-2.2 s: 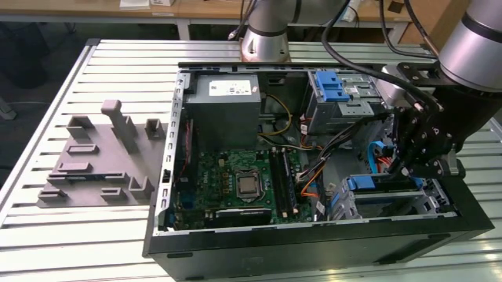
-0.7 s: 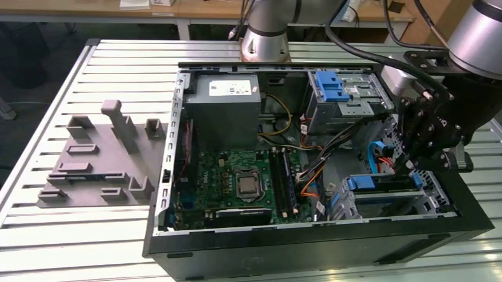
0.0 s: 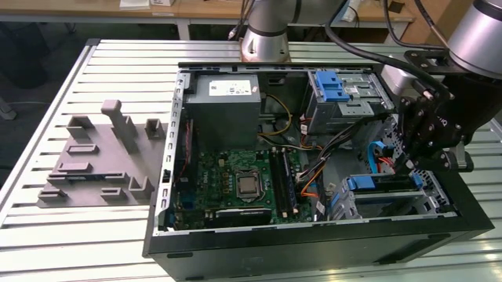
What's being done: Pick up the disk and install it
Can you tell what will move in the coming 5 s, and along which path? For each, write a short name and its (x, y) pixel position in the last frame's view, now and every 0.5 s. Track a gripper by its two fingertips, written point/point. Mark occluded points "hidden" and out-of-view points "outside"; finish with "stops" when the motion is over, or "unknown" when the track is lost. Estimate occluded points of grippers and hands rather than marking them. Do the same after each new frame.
gripper: (402, 170)/(402, 170) (401, 170)/(402, 170) (400, 170)/(400, 170) (402, 167)/(402, 168) (397, 167)/(397, 167) (396, 163)/(396, 163) (394, 161)/(394, 161) (393, 161)/(393, 161) (391, 159)/(391, 159) (390, 155)/(390, 155) (391, 150)/(391, 150)

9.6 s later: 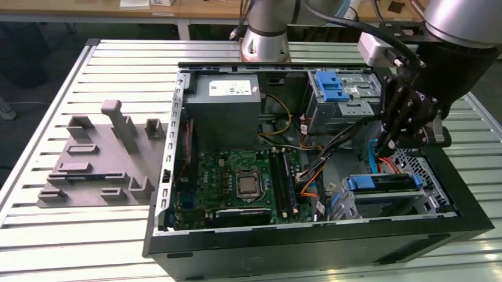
gripper: (383, 149)/(385, 153) (382, 148)/(383, 152) (383, 153)/(385, 157) (383, 154)/(385, 157) (382, 159)/(384, 162) (382, 163)/(384, 167) (382, 164)/(384, 167) (383, 167)/(384, 171) stops

